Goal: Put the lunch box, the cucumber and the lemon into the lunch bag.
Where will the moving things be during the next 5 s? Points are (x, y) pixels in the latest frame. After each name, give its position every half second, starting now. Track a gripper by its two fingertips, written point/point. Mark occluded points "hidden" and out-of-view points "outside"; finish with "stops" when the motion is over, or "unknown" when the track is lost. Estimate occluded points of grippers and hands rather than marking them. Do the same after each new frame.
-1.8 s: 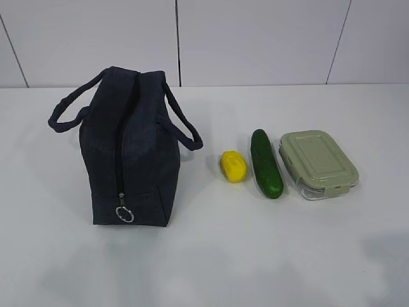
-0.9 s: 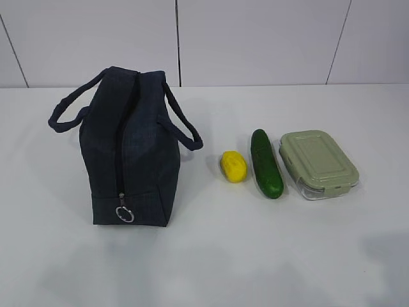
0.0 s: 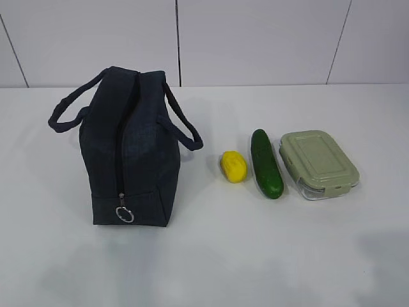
robot's right gripper: outside outside (384, 96)/(397, 103) (387, 108)/(396, 118) (366, 115)/(382, 129) (342, 133)/(358, 140) (342, 136)/(358, 144) (331, 145)/(348, 152) (328, 150)/(344, 157) (324, 153)/(339, 161) (322, 155)/(335, 164)

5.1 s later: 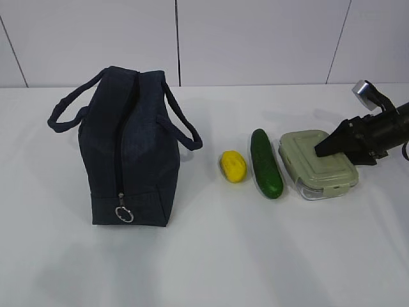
green-lidded lunch box: (318, 164) (313, 167) (302, 169) (281, 171) (278, 171) (278, 171) (278, 171) (278, 171) (277, 172) (272, 173) (272, 172)
green cucumber: (267, 164) (262, 164) (250, 163) (223, 161) (219, 160) stops
yellow lemon: (234, 166) (233, 166) (224, 164) (197, 159) (193, 158) stops
robot's right gripper: (322, 155)/(335, 164) (324, 158)/(333, 165) (329, 162)/(335, 166) (331, 167)/(337, 169) (324, 143)/(335, 152) (304, 156)/(317, 169) (295, 159)/(308, 171) (291, 162)/(303, 174) (282, 164)/(293, 174) (284, 167)/(292, 174) (284, 168)/(291, 175)

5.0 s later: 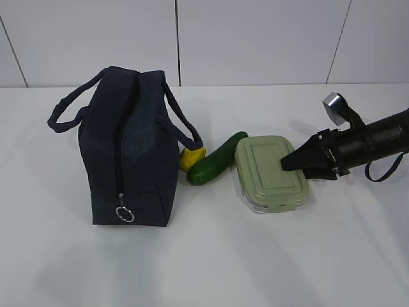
navy lunch bag: (129, 147) (129, 147) (129, 147) (129, 147) (129, 147) (129, 147) (126, 147) (110, 141) (102, 135) (109, 140) (117, 145)
green-lidded lunch box: (272, 173) (276, 163) (280, 155) (281, 157) (282, 158) (282, 159) (280, 155) (278, 136) (264, 104) (222, 80) (187, 63)
robot's left gripper: outside outside outside outside (35, 96)/(55, 92) (83, 117)/(102, 116) (86, 134)/(88, 134) (73, 125)/(74, 125) (69, 109)/(70, 109) (82, 117)/(83, 117) (90, 120)/(91, 120)
robot's right gripper: (284, 168)/(291, 175) (284, 168)/(291, 176) (291, 146)/(299, 153) (292, 149)/(301, 155) (292, 149)/(301, 156) (293, 150)/(301, 156) (292, 149)/(301, 156) (290, 130)/(298, 139) (280, 95)/(288, 105) (237, 70)/(245, 83) (198, 55)/(206, 71)

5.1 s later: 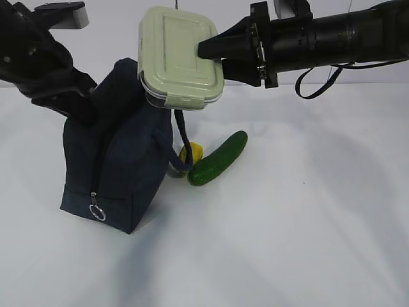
navy lunch bag: (119, 146) (123, 150) (126, 151) (129, 152) (130, 151) (129, 150) (121, 149) (111, 151) (98, 154) (86, 158) (81, 159)
green-lidded lunch box: (180, 59) (168, 79) (170, 101) (174, 124) (177, 132) (174, 130) (159, 123) (139, 126) (117, 132) (95, 153) (83, 164)
robot's left gripper: (94, 121)/(95, 121) (97, 120)/(99, 120) (101, 117)/(103, 117) (103, 116)/(104, 116) (104, 114)/(105, 114) (105, 113)/(106, 114) (107, 116)/(108, 116) (107, 117)/(108, 117) (107, 120)/(108, 120) (110, 124)/(111, 124) (112, 125)/(113, 125)
robot's right gripper: (198, 53)/(206, 70) (185, 74)/(192, 89) (184, 101)/(193, 113) (188, 116)/(197, 126) (190, 123)/(200, 133) (187, 125)/(197, 136) (168, 111)/(179, 122) (149, 116)/(160, 126) (128, 118)/(141, 128) (103, 146)/(117, 154) (88, 157)/(102, 165)

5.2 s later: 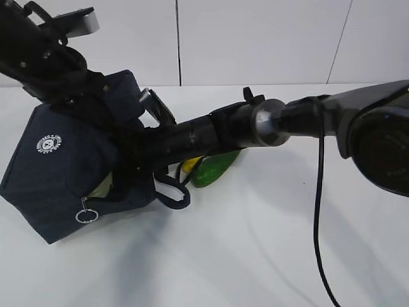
navy lunch bag: (79, 159) (83, 159) (87, 160) (89, 160) (89, 160) (89, 160) (89, 160) (89, 160) (90, 160) (94, 158) (95, 157)
green-lidded lunch box: (81, 165) (84, 166) (88, 167) (91, 168) (91, 168) (91, 168) (91, 168) (91, 168) (92, 168) (96, 167) (98, 167)
green cucumber: (219, 160) (228, 159) (237, 159) (246, 158) (253, 157) (249, 158) (238, 145) (226, 132) (205, 122) (202, 130) (183, 140)
robot's left gripper: (112, 126)/(113, 126) (113, 128)/(115, 128) (118, 130)/(119, 130) (119, 130)/(120, 130) (119, 130)/(120, 130) (119, 130)/(120, 130) (118, 131)/(119, 131) (118, 131)/(119, 131) (119, 131)/(120, 131) (122, 127)/(123, 126) (123, 125)/(124, 125)
robot's right gripper: (87, 161)/(101, 169) (85, 160)/(103, 170) (119, 135)/(131, 150) (171, 89)/(181, 106) (239, 115)/(258, 117) (239, 146)/(259, 142) (239, 163)/(257, 158) (231, 148)/(244, 146) (197, 125)/(209, 128) (194, 133)/(205, 137) (173, 155)/(185, 159)

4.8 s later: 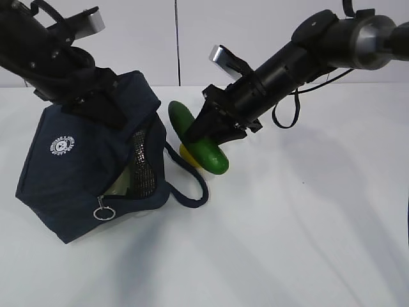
green-lidded lunch box: (97, 167) (99, 167) (100, 166) (102, 166) (103, 166) (104, 166) (104, 166) (104, 167) stops
green cucumber: (197, 138) (167, 142) (143, 146) (137, 151) (130, 156) hidden hidden hidden hidden hidden hidden
robot's right gripper: (189, 140)/(200, 145) (147, 144)/(158, 150) (129, 133)/(138, 141) (125, 130)/(133, 138) (112, 132)/(126, 144) (116, 131)/(130, 144) (174, 106)/(186, 120) (213, 149)/(228, 147) (199, 144)/(212, 131) (194, 150)/(206, 137) (194, 161)/(206, 149)

